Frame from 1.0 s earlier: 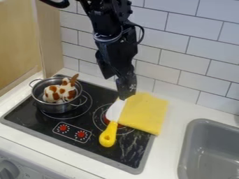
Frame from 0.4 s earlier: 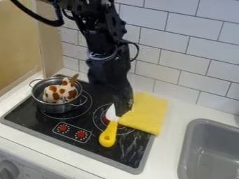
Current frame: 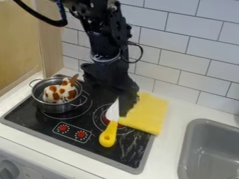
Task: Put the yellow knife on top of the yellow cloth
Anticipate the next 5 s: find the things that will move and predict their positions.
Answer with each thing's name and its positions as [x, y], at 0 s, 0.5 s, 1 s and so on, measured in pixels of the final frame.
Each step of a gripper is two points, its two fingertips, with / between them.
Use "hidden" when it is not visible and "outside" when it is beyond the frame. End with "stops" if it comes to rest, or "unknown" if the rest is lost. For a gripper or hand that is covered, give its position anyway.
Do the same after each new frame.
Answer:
yellow-handled toy knife: [112, 122] [112, 122] [112, 122] [114, 121] [114, 115] [115, 109] [127, 97] [142, 89] [151, 97] [150, 102] [150, 102]
black robot gripper: [95, 105]/[124, 116] [92, 127]/[124, 140] [96, 135]/[122, 144] [100, 136]/[118, 142] [100, 130]/[119, 137] [100, 124]/[119, 132] [113, 113]/[132, 120] [130, 105]/[147, 112] [139, 112]/[157, 120] [137, 115]/[159, 125] [135, 114]/[161, 126]

